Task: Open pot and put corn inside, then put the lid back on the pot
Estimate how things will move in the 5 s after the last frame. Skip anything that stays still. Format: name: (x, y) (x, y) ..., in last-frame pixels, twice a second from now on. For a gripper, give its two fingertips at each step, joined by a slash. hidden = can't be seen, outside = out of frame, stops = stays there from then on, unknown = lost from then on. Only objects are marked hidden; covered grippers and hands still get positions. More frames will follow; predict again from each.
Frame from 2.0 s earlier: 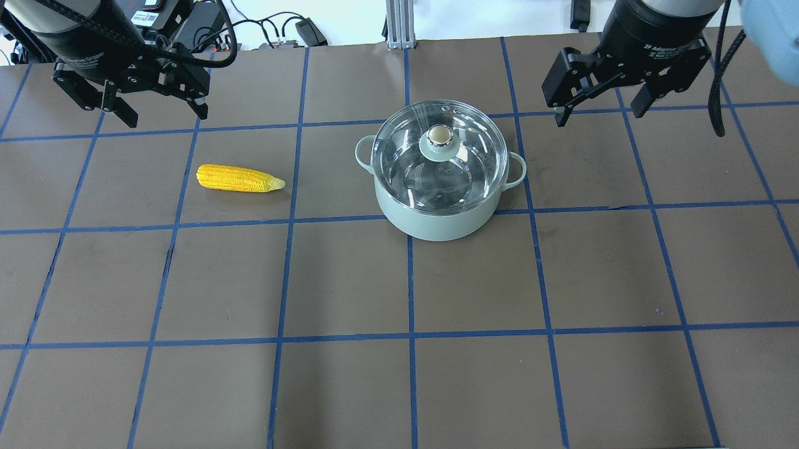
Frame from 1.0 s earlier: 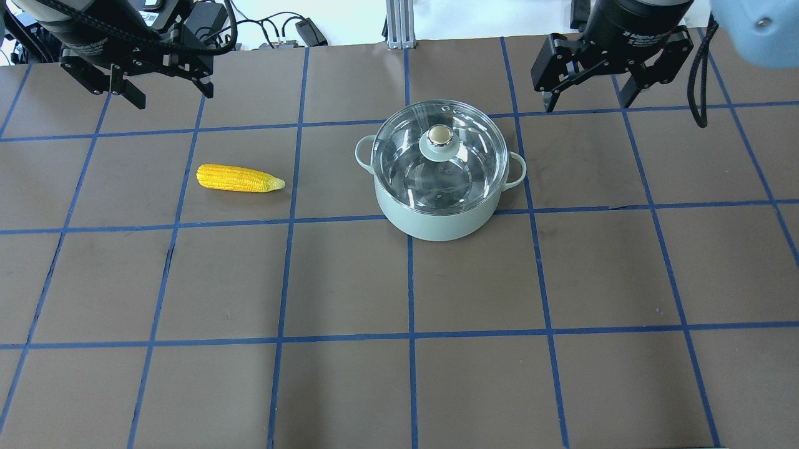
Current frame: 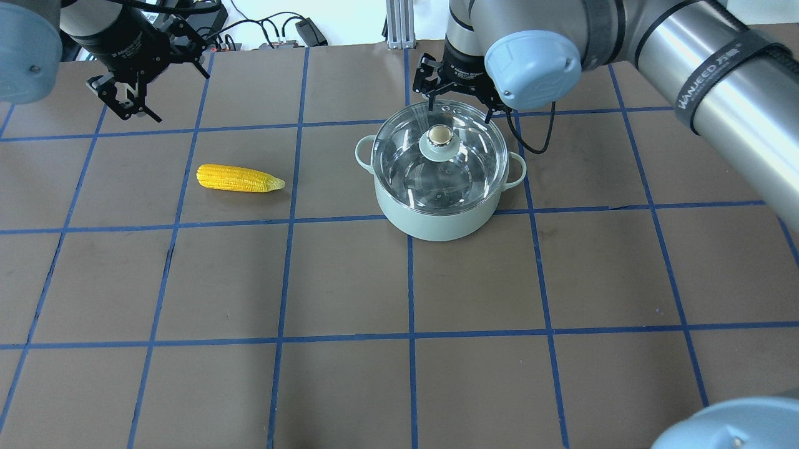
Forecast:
glass pot lid: (439, 156) (439, 156) (439, 156) (439, 156) (452, 150) (509, 140) (609, 128) (692, 124) (712, 129) stops
yellow corn cob: (240, 178) (240, 178) (240, 178) (240, 178) (240, 178) (240, 178) (240, 178) (240, 178) (241, 179) (238, 175) (232, 143)
robot's left gripper: (161, 116)/(204, 77) (180, 144)/(214, 105) (203, 166)/(229, 130) (200, 184)/(221, 151) (200, 181)/(215, 147) (211, 184)/(222, 151) (216, 190)/(227, 158) (219, 193)/(229, 162) (222, 194)/(230, 167) (222, 185)/(226, 172) (206, 152)/(210, 138)
robot's right gripper: (436, 104)/(487, 116) (423, 114)/(469, 131) (419, 124)/(460, 139) (427, 131)/(450, 139) (432, 122)/(458, 129) (490, 110)/(519, 112) (627, 95)/(659, 92) (697, 101)/(726, 95) stops

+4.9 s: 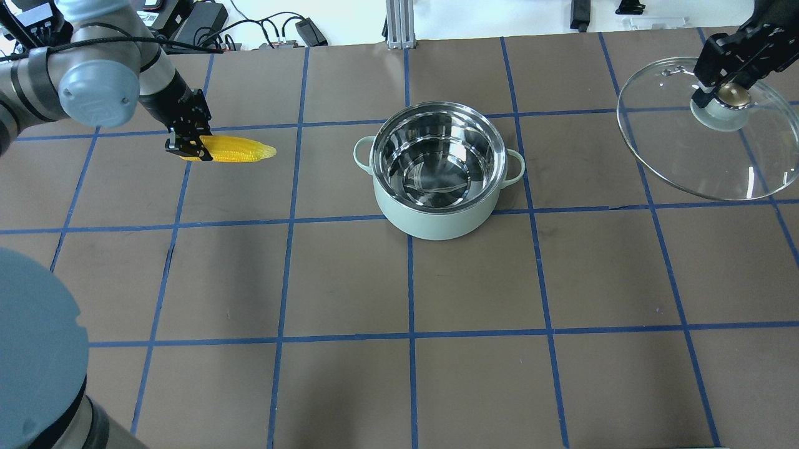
glass pot lid: (712, 128) (712, 128) (712, 128) (712, 128) (712, 128) (709, 128) (688, 121) (666, 114) (631, 111) (523, 120) (457, 131)
yellow corn cob: (228, 148) (246, 125) (318, 111) (407, 122) (437, 141) (442, 154) stops
robot's left gripper: (210, 161)/(214, 148) (225, 125)/(230, 109) (301, 118)/(306, 101) (384, 126)/(387, 108) (419, 151)/(422, 135) (421, 164)/(425, 148) (424, 163)/(431, 122) (422, 149)/(443, 103) (394, 134)/(433, 100) (293, 106)/(343, 88) (190, 106)/(250, 102)
robot's right gripper: (697, 103)/(726, 98) (696, 103)/(725, 97) (696, 103)/(725, 97) (697, 103)/(726, 97) (697, 103)/(726, 97) (697, 103)/(726, 97) (690, 101)/(719, 96) (661, 89)/(692, 86) (589, 84)/(620, 84) (502, 92)/(531, 94) (435, 102)/(461, 108)

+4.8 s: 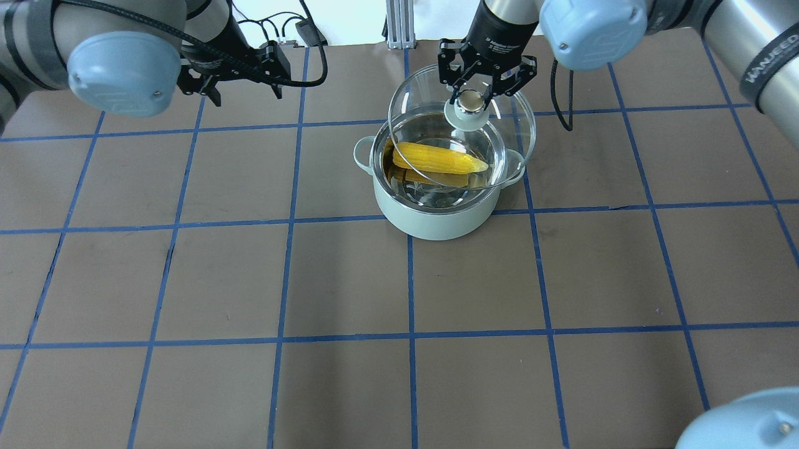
glass pot lid: (462, 126) (450, 137) (440, 147) (441, 150) (438, 152) stops
robot's left gripper: (228, 102)/(282, 93) (168, 106)/(232, 104) (171, 113)/(235, 110) (195, 123)/(256, 117) (195, 124)/(256, 117) (193, 133)/(254, 127) (195, 137)/(256, 132) (196, 137)/(257, 132) (198, 136)/(258, 130) (197, 132)/(257, 127) (188, 130)/(250, 126)
robot's right gripper: (459, 98)/(487, 103) (425, 108)/(450, 114) (429, 120)/(454, 127) (431, 123)/(456, 130) (429, 126)/(454, 133) (423, 122)/(460, 133) (432, 108)/(476, 118) (510, 101)/(574, 97) (553, 114)/(624, 102) stops

